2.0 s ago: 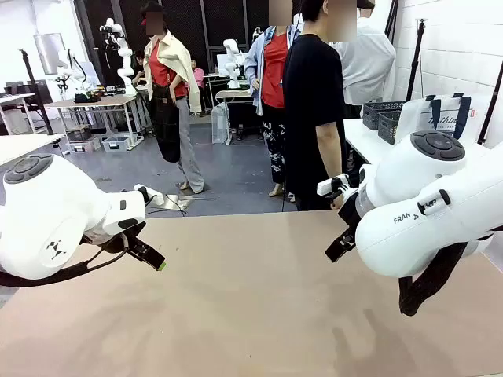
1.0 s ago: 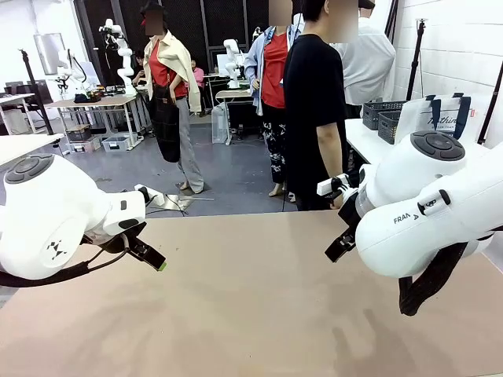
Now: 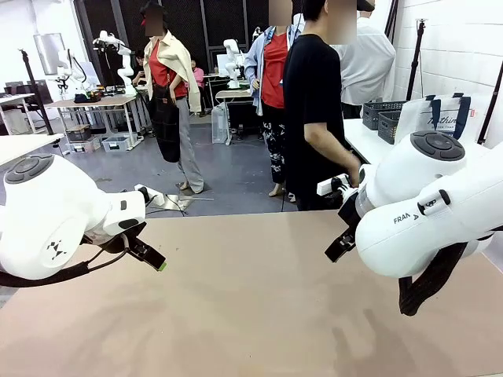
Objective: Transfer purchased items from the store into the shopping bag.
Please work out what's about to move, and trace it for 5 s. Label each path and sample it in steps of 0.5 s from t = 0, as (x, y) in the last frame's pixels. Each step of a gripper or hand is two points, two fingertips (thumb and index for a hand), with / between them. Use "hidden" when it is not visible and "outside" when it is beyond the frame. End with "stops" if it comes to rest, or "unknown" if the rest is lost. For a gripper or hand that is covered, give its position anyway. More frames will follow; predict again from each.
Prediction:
translucent shopping bag with navy handles: (440, 127) (440, 127) (435, 126) (392, 116) (355, 126) (319, 140) (290, 169) (266, 208) (252, 232) stops
hand on the left: (368, 179)/(363, 188) (405, 137)/(412, 145) (401, 136)/(409, 142) (357, 123)/(365, 126) (322, 132)/(327, 137) (290, 147)/(292, 154) (266, 163)/(265, 173) (247, 180)/(243, 192) (243, 193)/(236, 206) (259, 199)/(252, 210) (276, 204)/(267, 214)
hand on the right: outside outside outside (358, 139)/(372, 145) (348, 145)/(354, 154) (335, 153)/(333, 165) (317, 172)/(314, 190) (294, 198)/(298, 223) (288, 210)/(294, 236) (306, 200)/(311, 220) (324, 191)/(328, 204)
robot's right gripper: (356, 241)/(330, 260) (356, 241)/(330, 260) (356, 241)/(330, 260) (356, 241)/(330, 260) (356, 241)/(330, 260) (356, 241)/(330, 260) (356, 241)/(330, 260) (356, 241)/(330, 260) (356, 241)/(330, 260) (356, 241)/(330, 260) (340, 246)/(316, 265)

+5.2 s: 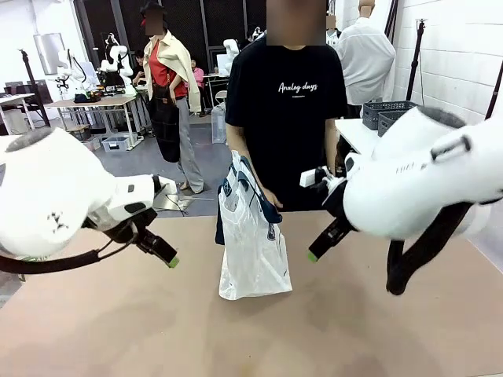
dark gray plastic basket: (413, 126) (413, 126) (413, 126) (413, 126) (413, 126) (413, 126) (413, 126) (406, 124) (397, 121) (395, 127) (393, 140)
brown spiral notebook: hidden hidden hidden hidden hidden hidden hidden hidden (397, 125) (395, 132) (391, 145)
hand on the left: (282, 207)/(273, 216) (272, 217)/(265, 226) (309, 215)/(303, 225) (345, 170)/(345, 179) (385, 124)/(390, 133) (405, 124)/(411, 133) (407, 124)/(413, 134) (396, 121)/(403, 132) (382, 118)/(390, 129) (372, 123)/(380, 134) (356, 130)/(363, 143)
hand on the right: (332, 187)/(335, 197) outside outside outside outside (377, 126)/(382, 134) (377, 126)/(383, 135) (370, 123)/(374, 133) (361, 120)/(363, 130) (354, 115)/(359, 126) (351, 117)/(357, 123)
robot's left gripper: (173, 268)/(149, 253) (182, 209)/(159, 196) (185, 185)/(162, 171) (186, 185)/(163, 171) (189, 185)/(165, 173) (208, 184)/(176, 181) (212, 182)/(180, 180) (220, 182)/(188, 183) (223, 180)/(191, 182) (229, 185)/(197, 188) (234, 198)/(202, 200)
robot's right gripper: (333, 242)/(310, 260) (326, 185)/(304, 196) (319, 152)/(297, 162) (319, 152)/(296, 163) (315, 152)/(291, 162) (275, 167)/(246, 174) (271, 164)/(240, 169) (264, 169)/(233, 171) (266, 181)/(235, 183) stops

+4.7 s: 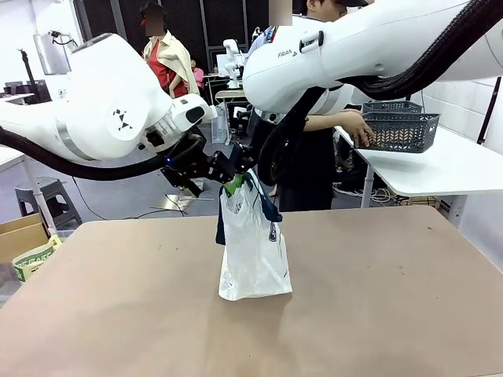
translucent shopping bag with navy handles: (253, 234) (253, 234) (251, 233) (249, 231) (248, 230) (246, 226) (243, 220) (247, 221) (254, 227) (257, 231) (258, 233)
dark gray plastic basket: (397, 131) (391, 146) (376, 171) (383, 203) (388, 229) (392, 238) stops
brown spiral notebook: (395, 137) (387, 151) (375, 177) (378, 207) (383, 230) (386, 238) (386, 239) (384, 238) (353, 191) (318, 144) (303, 130)
small white labeled tube: hidden hidden hidden (397, 220) (397, 252) (402, 263) stops
hand on the left: (368, 125)/(375, 137) (348, 133)/(355, 147) (329, 145)/(332, 164) (338, 164)/(335, 188) (338, 187)/(335, 212) (339, 195)/(336, 220) (339, 196)/(336, 221) (340, 196)/(336, 221) (327, 156)/(331, 170) (304, 137)/(310, 149) (293, 130)/(300, 142)
hand on the right: (355, 112)/(362, 119) (349, 119)/(354, 126) (346, 140)/(355, 152) (359, 161)/(368, 175) (362, 182)/(371, 194) (365, 190)/(377, 202) (377, 198)/(398, 210) (383, 219)/(409, 226) (352, 170)/(354, 181) (351, 170)/(351, 178) (376, 243)/(403, 248)
robot's left gripper: (233, 192)/(201, 194) (234, 199)/(202, 201) (228, 203)/(196, 202) (222, 205)/(198, 203) (218, 206)/(209, 205) (208, 205)/(208, 205) (188, 202)/(187, 202) (183, 212)/(182, 212) (190, 220)/(189, 220) (191, 221)/(190, 220) (193, 224)/(192, 224)
robot's right gripper: (269, 183)/(237, 186) (271, 182)/(239, 186) (278, 183)/(246, 188) (274, 184)/(245, 191) (265, 193)/(253, 196) (267, 190)/(267, 191) (285, 191)/(285, 191) (297, 194)/(297, 194) (308, 194)/(308, 195) (316, 198)/(316, 198) (316, 200)/(315, 200)

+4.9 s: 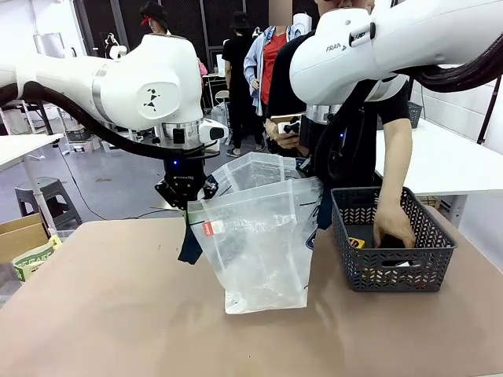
brown spiral notebook: (303, 127) (304, 139) (306, 151) (302, 147) (280, 141) (253, 140) (256, 172) (259, 227) (261, 246) (262, 254) (263, 259)
chunky black and yellow tool: (394, 243) (391, 244) (389, 245) (387, 218) (377, 185) (365, 159) (358, 161) (354, 159) (316, 163) (269, 168) (252, 219)
hand on the left: (292, 128)/(299, 141) (297, 138)/(302, 147) (302, 147)/(305, 154) (297, 143)/(295, 152) (269, 135)/(262, 145) (237, 129)/(225, 143) (241, 150)/(225, 168) (238, 189)/(221, 192) (236, 181)/(220, 186) (234, 160)/(220, 172) (240, 152)/(228, 166)
hand on the right: (377, 243)/(406, 248) (373, 241)/(394, 249) (369, 239)/(383, 250) (374, 204)/(390, 225) (372, 169)/(381, 193) (366, 144)/(363, 167) (360, 146)/(355, 169) (356, 143)/(351, 167) (314, 148)/(318, 170) (262, 155)/(277, 175) (230, 143)/(246, 159)

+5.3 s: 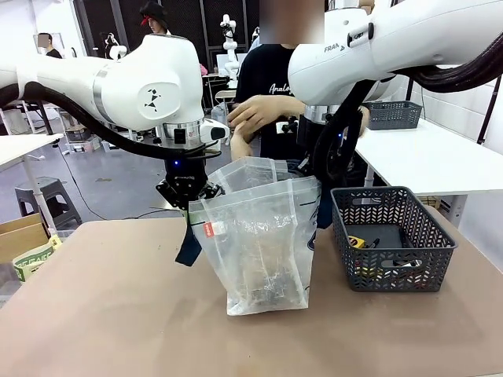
yellow tape measure: (356, 243) (356, 243) (356, 243) hidden hidden hidden hidden hidden hidden (250, 122) (248, 155)
black-handled scissors: (405, 247) (405, 247) (404, 247) (402, 247) (409, 215) (416, 183) (421, 157) (415, 153) (405, 156) (369, 156) (356, 156)
yellow-handled screwdriver: (379, 272) (379, 272) (379, 267) (381, 242) (387, 240) (392, 238) (396, 237) (391, 241) hidden (254, 129) (250, 164)
hand on the left: (251, 159)/(240, 170) (307, 152)/(308, 163) (380, 236)/(379, 246) (376, 232)/(368, 242) (380, 234)/(373, 244) (385, 235)/(377, 247) (388, 237)/(381, 250) (376, 227)/(372, 239) (329, 161)/(329, 173) (262, 116)/(252, 142) (260, 155)/(242, 168)
hand on the right: (229, 119)/(237, 132) (379, 219)/(398, 227) (389, 241)/(409, 248) (382, 236)/(400, 248) (392, 210)/(410, 219) (402, 185)/(420, 190) (409, 164)/(426, 165) (404, 157)/(418, 162) (397, 153)/(399, 166) (358, 152)/(360, 167) (352, 152)/(350, 167)

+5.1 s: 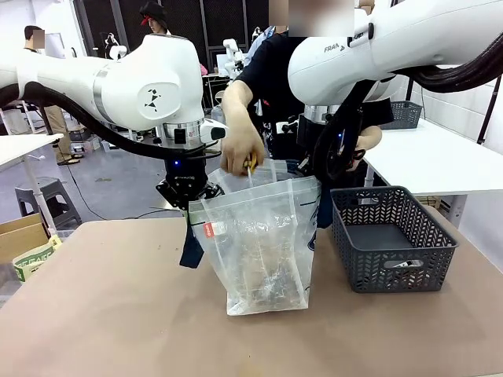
yellow tape measure: (248, 162) (260, 250) (266, 286) stops
black-handled scissors: (353, 156) hidden hidden (263, 279) stops
yellow-handled screwdriver: (249, 170) (259, 238) (263, 265) stops
small white labeled tube: (403, 265) (403, 265) (403, 265) (403, 265) (403, 265) (403, 265) (403, 265) (403, 265) (362, 216) (320, 167) (278, 118)
hand on the left: (260, 163)/(240, 174) (257, 140)/(238, 149) (253, 137)/(238, 146) (248, 149)/(239, 158) (299, 185)/(292, 195) (362, 227)/(358, 238) (371, 233)/(364, 241) (380, 243)/(373, 256) (339, 201)/(335, 212) (298, 158)/(296, 168) (258, 115)/(257, 123)
hand on the right: (351, 152)/(348, 167) (301, 125)/(297, 145) (267, 128)/(267, 147) (244, 150)/(251, 164) (293, 149)/(295, 164) (359, 142)/(355, 158) (375, 137)/(376, 150) (399, 251)/(418, 255) (361, 205)/(372, 213) (322, 159)/(326, 170) (284, 112)/(280, 128)

